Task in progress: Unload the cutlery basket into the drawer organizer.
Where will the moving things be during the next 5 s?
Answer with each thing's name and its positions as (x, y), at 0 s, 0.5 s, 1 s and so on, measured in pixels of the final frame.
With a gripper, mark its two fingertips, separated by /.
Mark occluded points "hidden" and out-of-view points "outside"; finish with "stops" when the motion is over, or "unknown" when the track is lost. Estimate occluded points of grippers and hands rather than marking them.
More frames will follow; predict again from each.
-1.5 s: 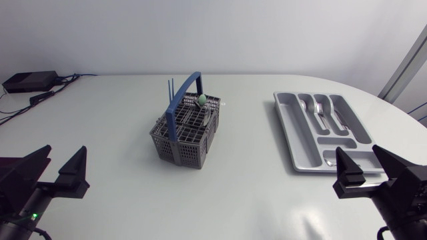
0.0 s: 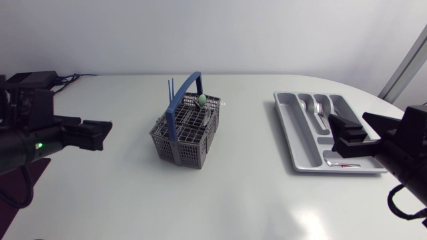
gray cutlery basket with blue handle: (186, 127) (186, 127) (186, 127) (185, 131) (181, 142) (179, 147) (179, 147) (183, 146) (195, 141) (202, 137) (203, 134)
large metal spoon: (206, 122) (206, 122) (206, 122) (203, 128) (196, 141) (191, 149) (191, 149) (191, 148) (189, 143) (185, 137) (182, 133)
small green spoon: (202, 104) (202, 104) (202, 104) (202, 108) (201, 119) (199, 125) (200, 125) (204, 125) (217, 127) (225, 128) (225, 129)
small metal spoon: (198, 107) (198, 107) (198, 107) (197, 112) (195, 122) (192, 128) (193, 128) (196, 128) (206, 127) (213, 127) (213, 127)
robot's left gripper: (84, 125)/(116, 131) (130, 127)/(157, 139) (162, 125)/(181, 135) (170, 126)/(177, 129) (155, 149)/(160, 152) (117, 135)/(135, 149) (126, 178)/(131, 184) (143, 170)/(146, 174) (154, 151)/(157, 155) (167, 124)/(170, 126) (161, 130)/(164, 132)
robot's right gripper: (325, 117)/(362, 116) (306, 127)/(341, 123) (293, 141)/(323, 130) (289, 145)/(319, 132) (287, 146)/(316, 132) (256, 129)/(281, 115) (233, 118)/(240, 116) (216, 117)/(217, 117) (230, 126)/(232, 126) (240, 144)/(242, 144) (240, 143)/(242, 143)

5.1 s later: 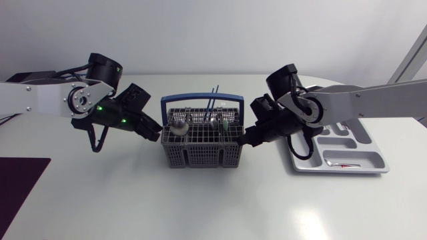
large metal spoon: (181, 132) (181, 132) (181, 132) (181, 132) (182, 131) (183, 130) (182, 128) (177, 118) (172, 107) (168, 97) (165, 91)
robot's left gripper: (161, 131)/(164, 134) (143, 113)/(150, 120) (167, 128)/(174, 142) (172, 122)/(178, 140) (177, 133)/(181, 148) (186, 137)/(187, 140) (184, 133)/(184, 134) (180, 124)/(180, 125) (176, 112)/(176, 113) (171, 98)/(172, 98) (172, 91)/(172, 92)
robot's right gripper: (242, 142)/(244, 141) (246, 133)/(263, 125) (248, 147)/(269, 133) (243, 157)/(263, 141) (231, 161)/(250, 143) (226, 162)/(245, 144) (223, 161)/(242, 143) (221, 162)/(240, 143) stops

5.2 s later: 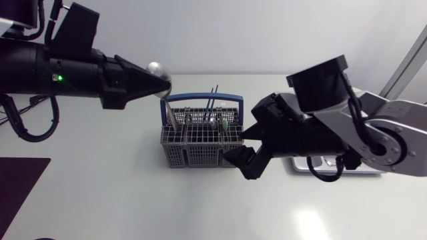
large metal spoon: (163, 89) (197, 116) (217, 134) (229, 141) (229, 147) (234, 154) (248, 150) (292, 109) (306, 99) (319, 89) (314, 93)
robot's left gripper: (171, 92)/(171, 93) (203, 120)/(204, 121) (230, 142)/(230, 143) (237, 150)/(237, 152) (235, 157)/(235, 158) (237, 156)/(237, 157) (224, 87)/(234, 98) (194, 81)/(210, 92) (171, 81)/(187, 94) (160, 78)/(175, 92) (151, 80)/(167, 95)
robot's right gripper: (221, 159)/(241, 137) (224, 166)/(240, 136) (227, 193)/(236, 154) (227, 192)/(229, 168) (225, 194)/(225, 187) (223, 194)/(223, 192) (248, 191)/(248, 191) (300, 135)/(300, 135) (305, 120)/(305, 120) (324, 112)/(324, 112) (318, 116)/(318, 116)

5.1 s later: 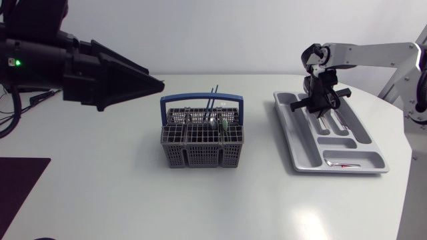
large metal spoon: (312, 95) (310, 104) (308, 112) (307, 112) (306, 113) (306, 113) (306, 113) (306, 113) hidden hidden hidden
robot's left gripper: (150, 81)/(166, 96) (148, 82)/(163, 98) (147, 83)/(163, 99) (160, 88)/(175, 109) (201, 121)/(215, 146) (201, 120)/(215, 145) (194, 117)/(208, 143) (192, 122)/(206, 147) (194, 125)/(208, 149) stops
robot's right gripper: (318, 118)/(318, 118) (315, 120)/(317, 119) (298, 106)/(323, 100) (270, 103)/(297, 91) (246, 131)/(272, 115) (233, 136)/(244, 130) (223, 127)/(232, 123) (216, 125)/(224, 122) (219, 130)/(225, 128) (223, 129)/(229, 127) (223, 126)/(229, 124)

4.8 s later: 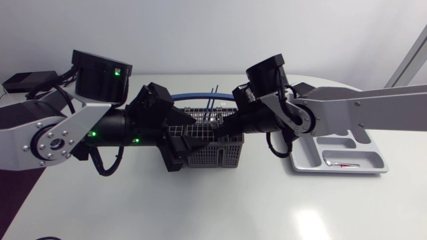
small green spoon: hidden hidden hidden (228, 117) (273, 108) (327, 130) (348, 161) (346, 164) (349, 164) stops
robot's left gripper: (196, 126)/(209, 150) (196, 127)/(209, 150) (197, 127)/(210, 151) (198, 128)/(211, 152) (197, 130)/(211, 154) (196, 125)/(212, 145) (196, 122)/(212, 142) (197, 122)/(213, 141) (197, 120)/(215, 138) (197, 124)/(215, 135) (197, 124)/(216, 130)
robot's right gripper: (223, 126)/(229, 124) (220, 127)/(226, 125) (223, 125)/(224, 125) (221, 114)/(222, 114) (255, 97)/(255, 97) (337, 137)/(337, 137) (348, 151)/(348, 151) (344, 156)/(348, 156) (340, 153)/(365, 147) (331, 147)/(359, 141) (325, 146)/(353, 140)

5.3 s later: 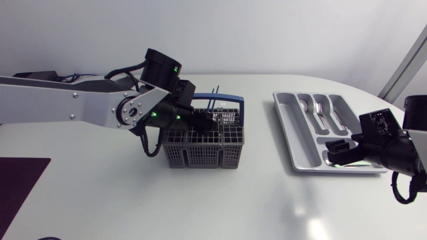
small metal spoon: (213, 127) hidden hidden hidden (219, 121) (221, 120) (223, 120) (237, 141) (244, 152) (248, 161) (249, 165)
robot's left gripper: (199, 126)/(215, 131) (208, 126)/(216, 128) (215, 130)/(217, 130) (221, 127)/(221, 127) (219, 115)/(219, 115) (216, 107)/(216, 107) (222, 115)/(222, 115) (240, 147)/(240, 147) (248, 159)/(248, 159) (250, 167)/(250, 167) (244, 147)/(248, 158)
robot's right gripper: (323, 145)/(351, 139) (323, 145)/(350, 139) (323, 145)/(350, 138) (324, 145)/(351, 139) (322, 145)/(350, 138) (315, 140)/(342, 131) (283, 138)/(303, 118) (260, 172)/(263, 138) (250, 191)/(245, 160) (244, 184)/(243, 177) (247, 185)/(247, 184)

